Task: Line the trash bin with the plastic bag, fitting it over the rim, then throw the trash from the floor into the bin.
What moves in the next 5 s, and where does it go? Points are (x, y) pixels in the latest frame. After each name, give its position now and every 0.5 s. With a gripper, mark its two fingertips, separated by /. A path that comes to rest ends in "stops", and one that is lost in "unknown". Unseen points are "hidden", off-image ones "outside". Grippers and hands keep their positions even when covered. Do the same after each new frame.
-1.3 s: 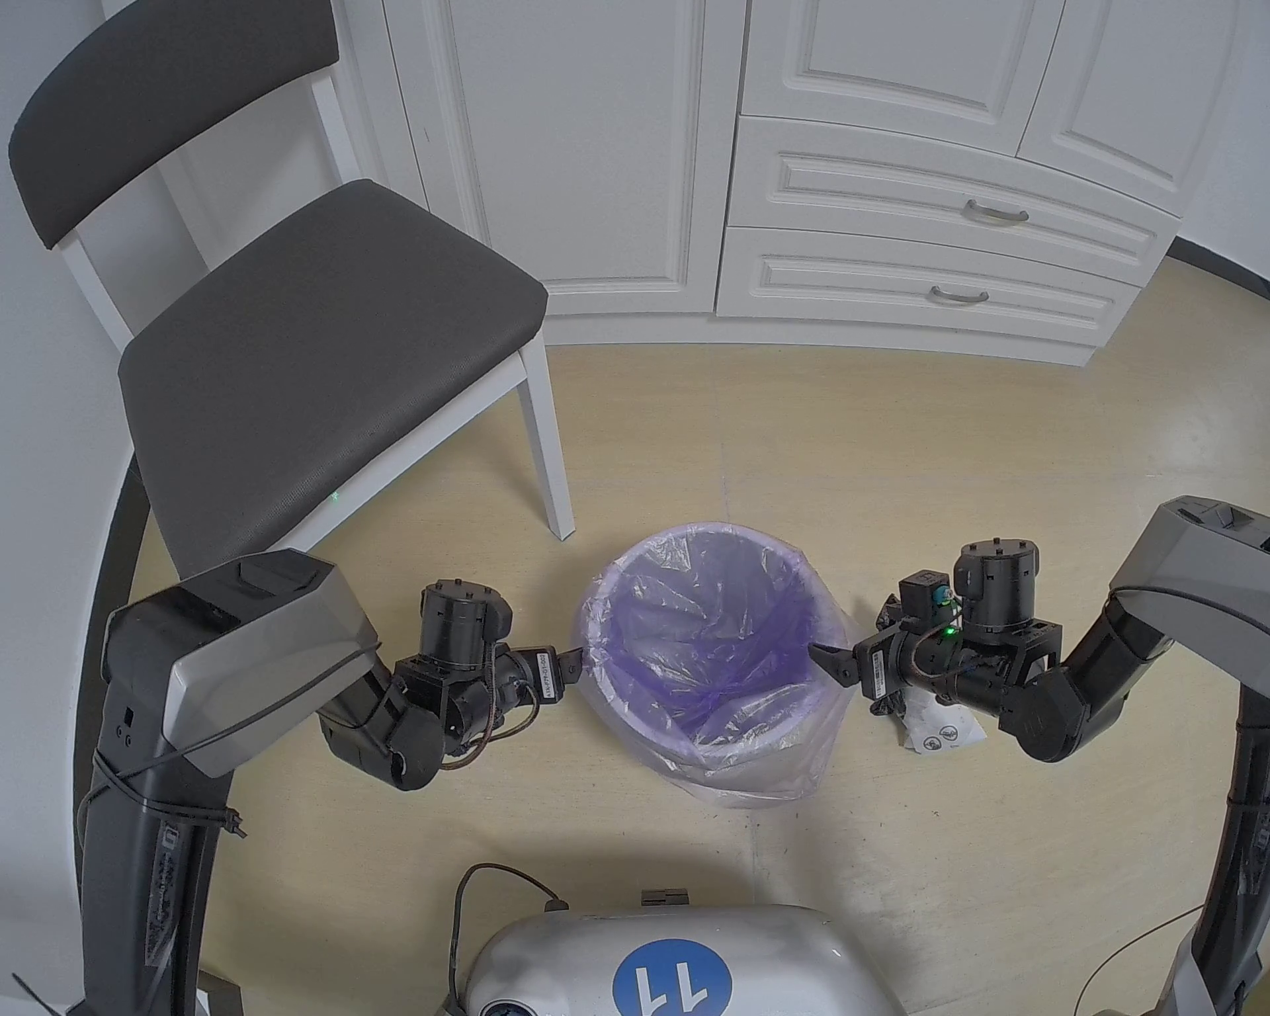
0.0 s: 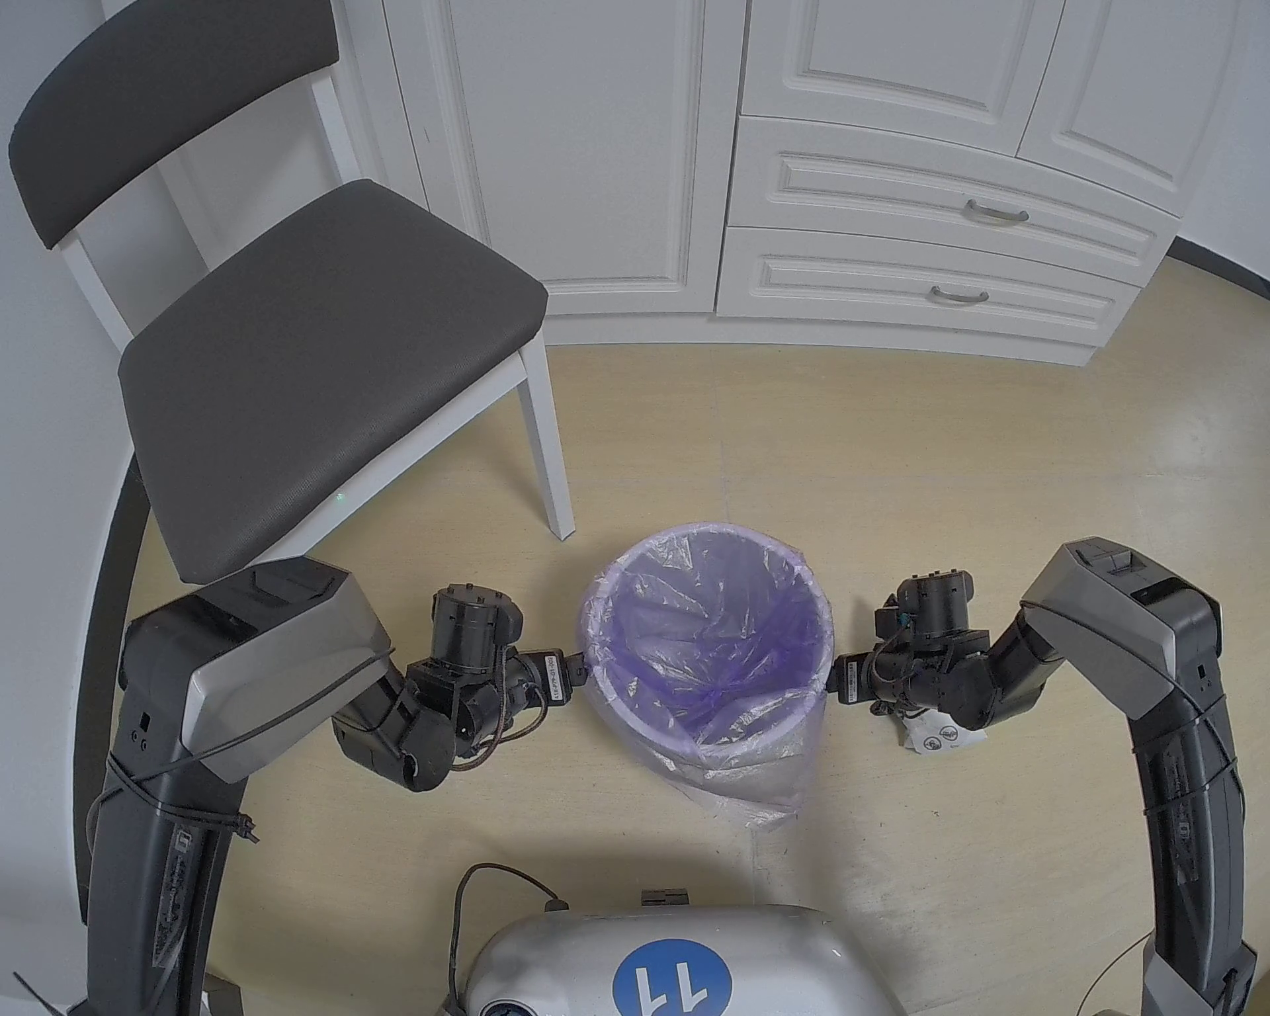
crumpled black plastic: (907, 657) (907, 657) (907, 657) (907, 657) (907, 657) (907, 657) (907, 657) (907, 657) (907, 657) (908, 654) (921, 631)
robot's left gripper: (505, 666)/(587, 660) (518, 661)/(600, 655) (521, 643)/(601, 633) (503, 668)/(586, 660) (455, 677)/(546, 671) (387, 693)/(490, 704) (314, 658)/(422, 672) (237, 579)/(342, 585) (204, 548)/(307, 550) (205, 551)/(307, 555) (214, 557)/(318, 564)
robot's right gripper: (807, 675)/(873, 663) (796, 657)/(864, 655) (784, 617)/(850, 628) (810, 632)/(878, 639) (860, 635)/(933, 629) (910, 641)/(990, 618) (933, 662)/(1006, 643) (893, 638)/(957, 626) (870, 669)/(930, 664) (898, 675)/(904, 675) (916, 637)/(921, 638)

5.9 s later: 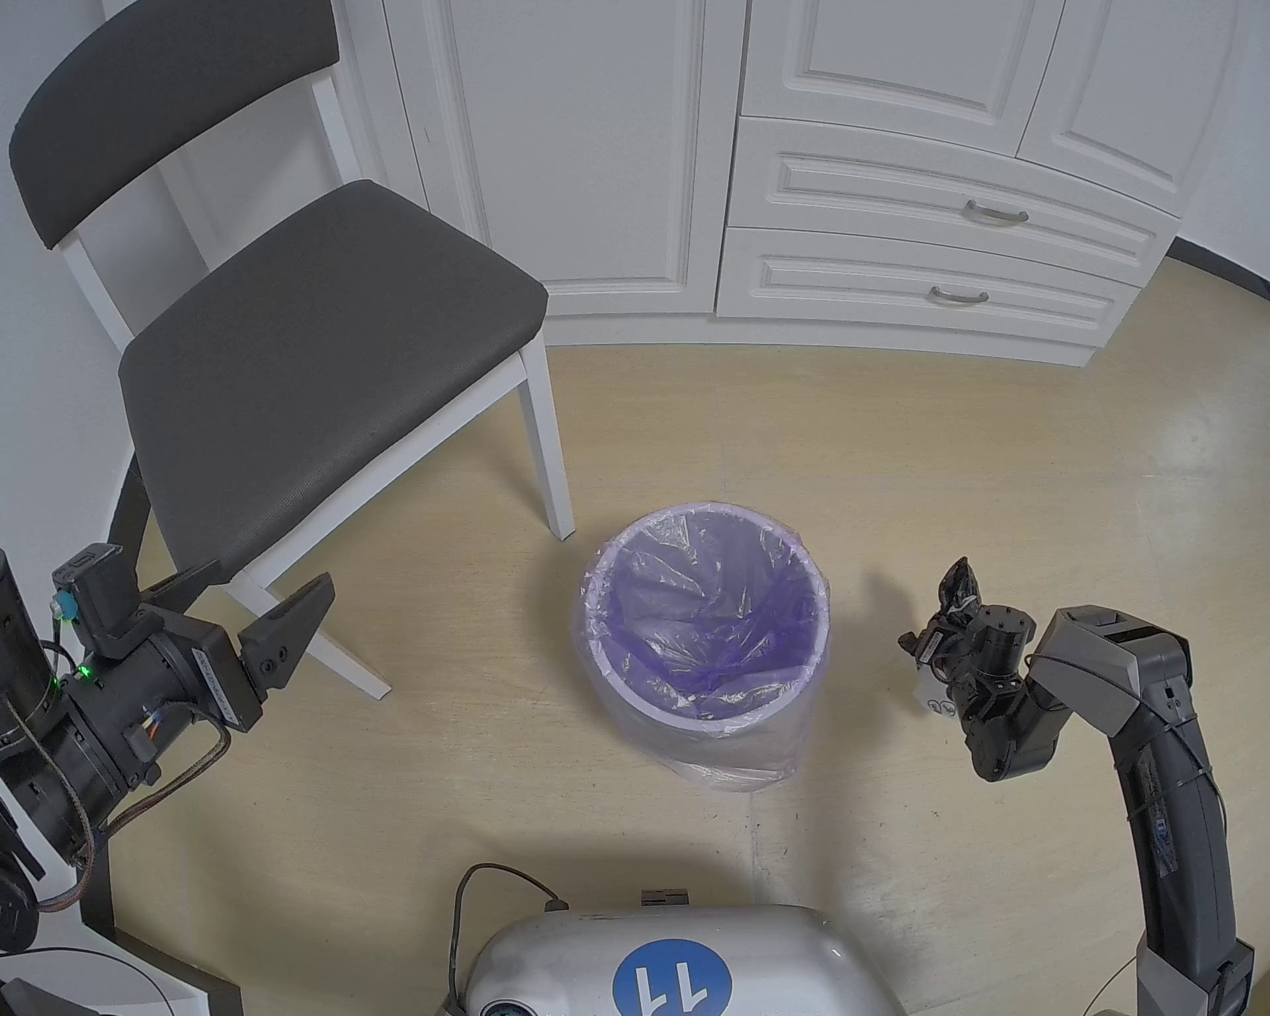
crumpled black plastic: (949, 619) (947, 615) (947, 613) (948, 594) (957, 511) (911, 487) (853, 478) (802, 470) (785, 469) (767, 468) (738, 508)
white printed wrapper: (950, 681) (955, 673) (961, 674) (968, 662) (977, 598) (923, 587) (853, 588) (795, 588) (783, 583) (770, 578) (748, 605)
robot's left gripper: (222, 572)/(329, 590) (229, 578)/(336, 598) (226, 576)/(334, 595) (224, 571)/(333, 594) (184, 510)/(299, 545) (131, 451)/(246, 478) (151, 464)/(267, 493) (160, 473)/(276, 504) (168, 481)/(284, 514) (184, 491)/(300, 528) (185, 495)/(301, 532)
robot's right gripper: (947, 619)/(953, 621) (945, 612)/(951, 614) (945, 622)/(951, 623) (944, 592)/(952, 591) (952, 501)/(961, 499) (907, 467)/(917, 467) (832, 449)/(841, 451) (780, 457)/(789, 459) (744, 496)/(754, 497) (749, 468)/(757, 470) (700, 525)/(708, 526)

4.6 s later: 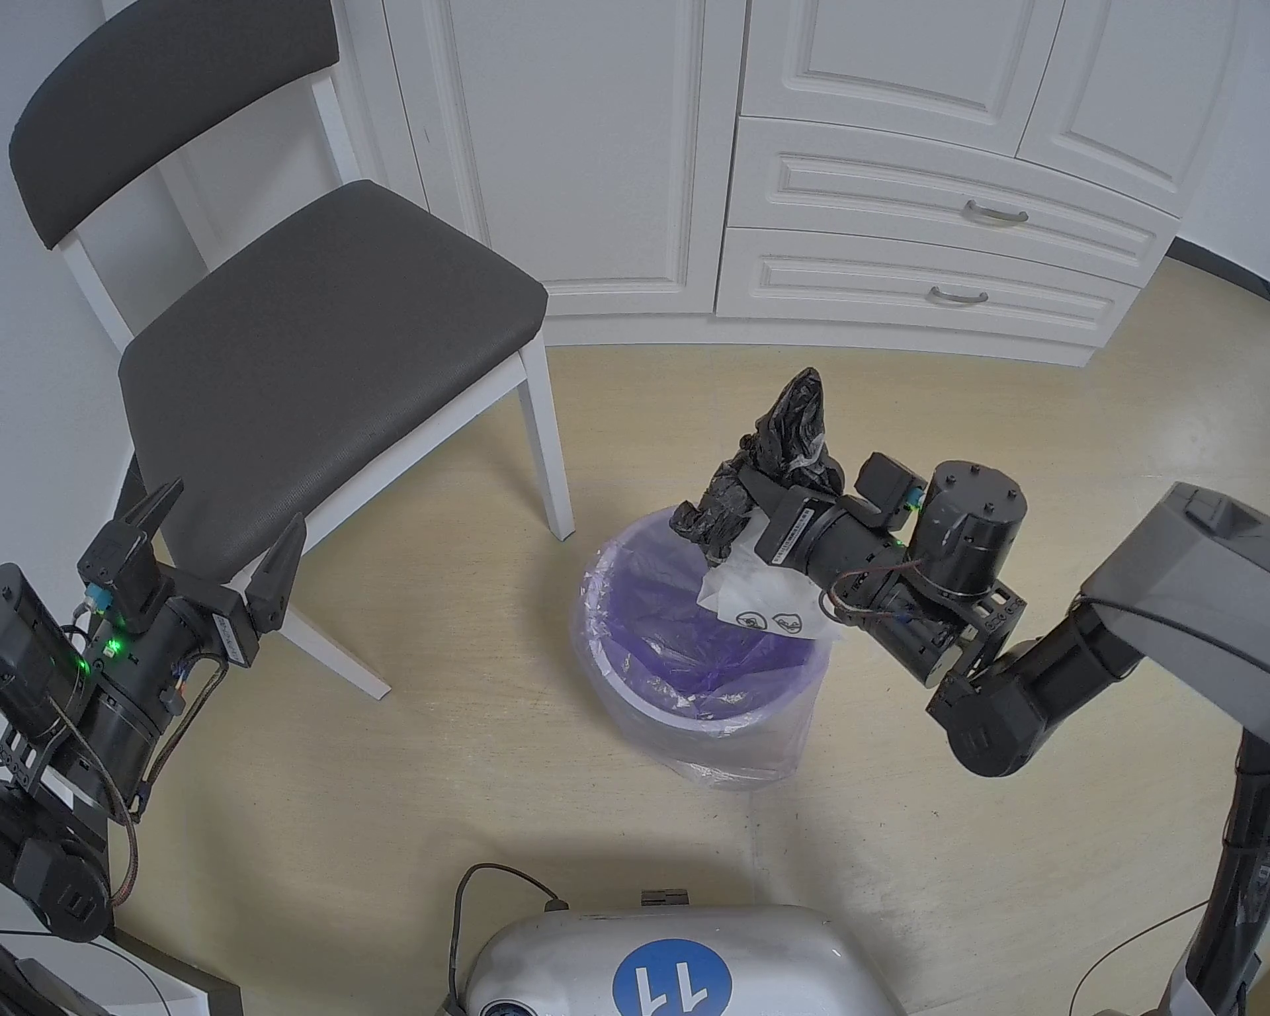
round lavender trash bin: (704, 629) (705, 631) (706, 632) (706, 636) (704, 643) (703, 650) (701, 657) (701, 661) (702, 661) (703, 660) (707, 649)
translucent purple plastic bag: (704, 643) (704, 644) (704, 644) (704, 648) (702, 654) (701, 660) (699, 667) (697, 670) (693, 669) (691, 667) (695, 657)
crumpled black plastic: (764, 468) (731, 518) (698, 568) (680, 601) (685, 611) (689, 620) (694, 629) (689, 648) (679, 669) (679, 666) (679, 654)
white printed wrapper: (768, 577) (743, 612) (718, 646) (704, 669) (707, 675) (710, 681) (713, 687) (713, 691) (714, 680) (719, 658) (724, 644)
robot's left gripper: (184, 490)/(300, 527) (186, 497)/(302, 534) (199, 513)/(315, 554) (201, 515)/(316, 557) stops
robot's right gripper: (744, 474)/(751, 476) (692, 529)/(699, 530) (676, 547)/(684, 547) (675, 594)/(682, 594) (679, 586)/(686, 585) (647, 589)/(721, 583) (648, 604)/(724, 589) (646, 661)/(720, 642) (664, 637)/(734, 634) (692, 585)/(768, 573) (761, 484)/(848, 468)

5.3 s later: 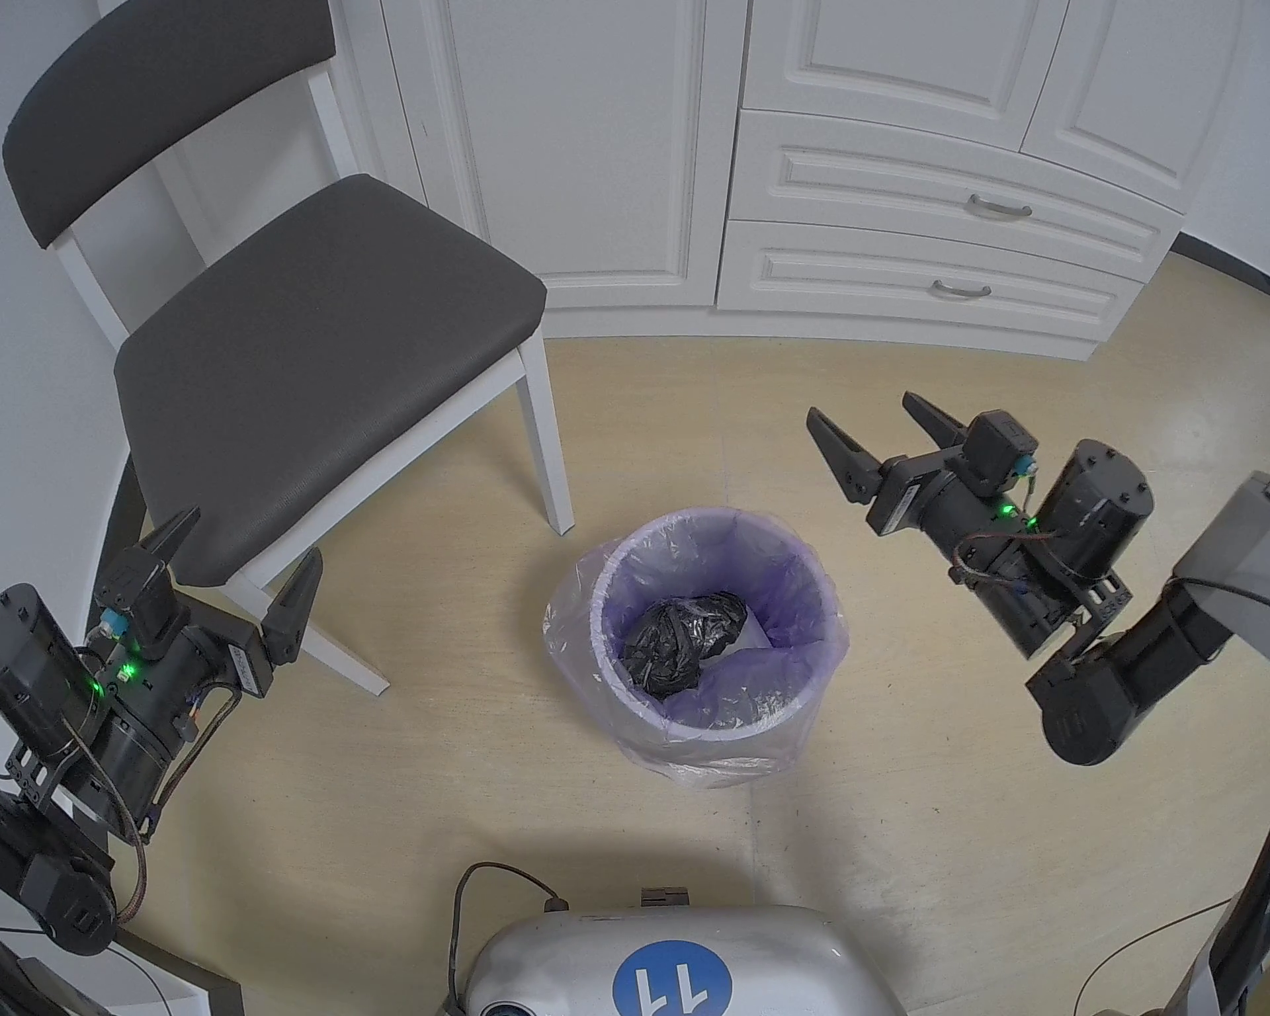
robot's left gripper: (200, 518)/(316, 561) (177, 505)/(294, 545) (79, 470)/(193, 499) outside/(71, 512) outside outside outside outside/(64, 832) (17, 833)/(108, 870) (12, 836)/(101, 865) (62, 860)/(156, 909)
robot's right gripper: (815, 416)/(906, 400) (970, 487)/(1048, 472) (1139, 489)/(1205, 485) outside outside outside outside (1201, 844)/(1265, 803) (1194, 852)/(1259, 805) (1207, 838)/(1269, 804) (1182, 867)/(1245, 814)

